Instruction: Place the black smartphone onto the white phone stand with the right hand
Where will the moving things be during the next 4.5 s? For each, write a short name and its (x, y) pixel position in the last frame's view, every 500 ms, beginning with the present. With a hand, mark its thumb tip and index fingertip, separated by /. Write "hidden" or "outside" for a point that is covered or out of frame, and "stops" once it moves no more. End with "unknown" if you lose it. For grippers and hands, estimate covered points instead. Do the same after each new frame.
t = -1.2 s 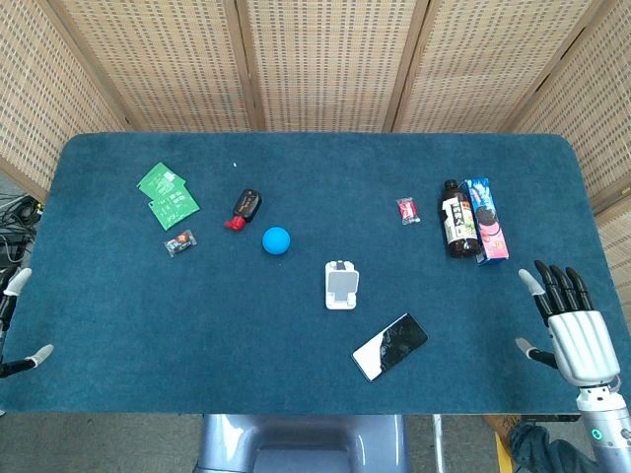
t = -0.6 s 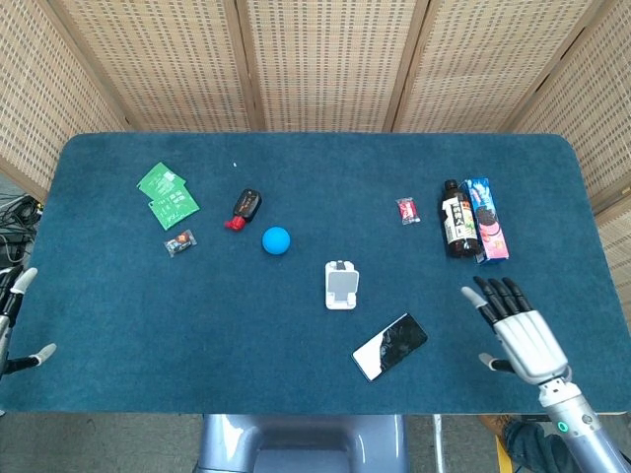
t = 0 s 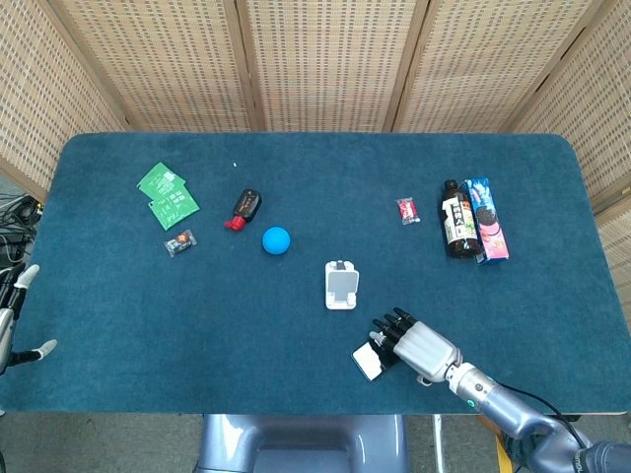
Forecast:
black smartphone: (389, 347) (388, 349) (386, 344) (375, 316) (357, 285) (356, 273) (357, 280) stops
right robot hand: (396, 363)/(372, 334) (396, 362)/(369, 332) (396, 358)/(367, 327) (389, 327)/(352, 302) (381, 288)/(330, 273) (379, 272)/(331, 264) (380, 278)/(332, 269) (376, 279)/(320, 285) (379, 278)/(313, 285) (404, 282)/(366, 253)

